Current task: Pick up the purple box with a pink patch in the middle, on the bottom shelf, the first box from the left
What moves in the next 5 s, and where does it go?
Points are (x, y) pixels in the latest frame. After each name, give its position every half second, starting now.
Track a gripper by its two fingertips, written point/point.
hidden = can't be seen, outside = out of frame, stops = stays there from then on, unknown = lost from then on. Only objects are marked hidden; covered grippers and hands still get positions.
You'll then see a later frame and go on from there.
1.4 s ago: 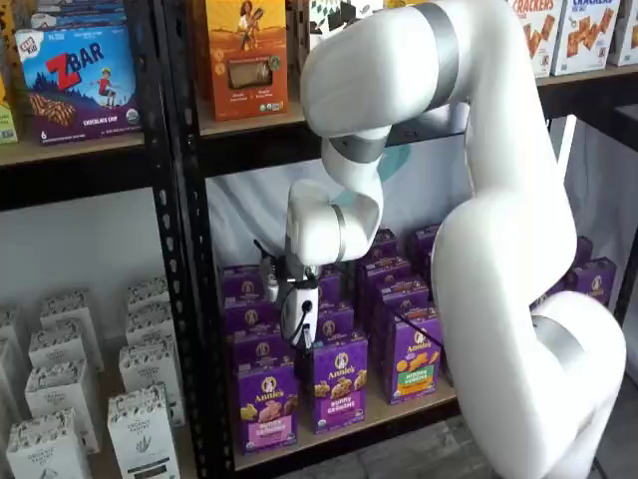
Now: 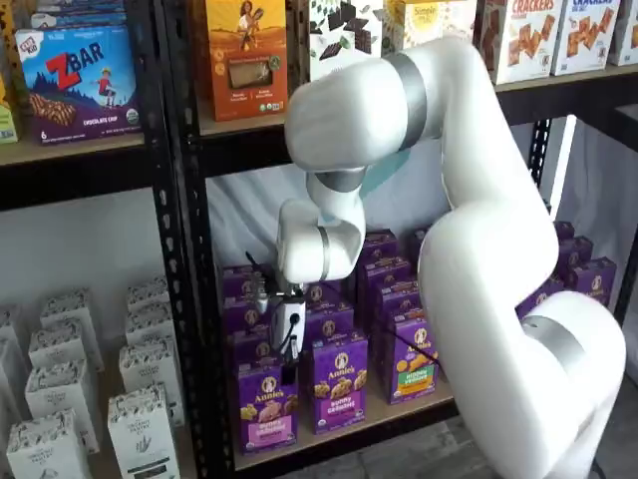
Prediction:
purple box with pink label: (267, 406) (267, 406) (267, 406) (267, 407) (267, 408) (267, 409) (267, 409) (268, 411) (270, 414) (274, 416) (284, 418)
white gripper with black fingers: (288, 384)/(284, 369) (286, 393)/(282, 378) (284, 405)/(280, 390) (282, 411)/(278, 396) (281, 409)/(278, 397) (280, 407)/(278, 398) (280, 406)/(278, 398) (281, 406)/(279, 398) (282, 406)/(280, 398) (285, 405)/(283, 397) (295, 403)/(292, 395)

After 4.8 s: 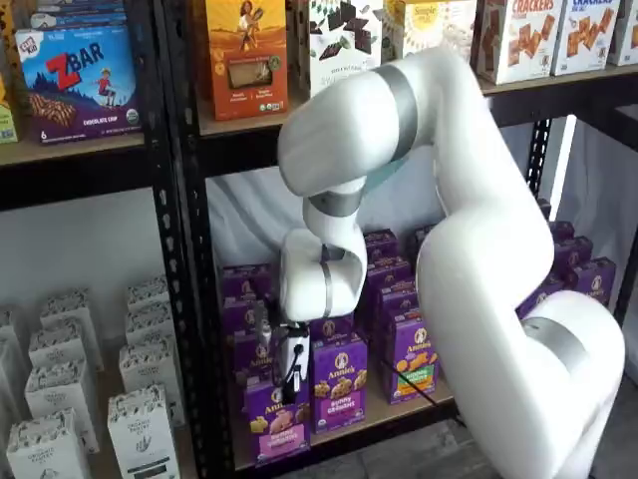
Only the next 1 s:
purple box with pink label: (277, 417) (293, 419) (312, 411)
white gripper with black fingers: (288, 404)/(286, 396) (304, 401)/(301, 393) (323, 392)/(320, 384)

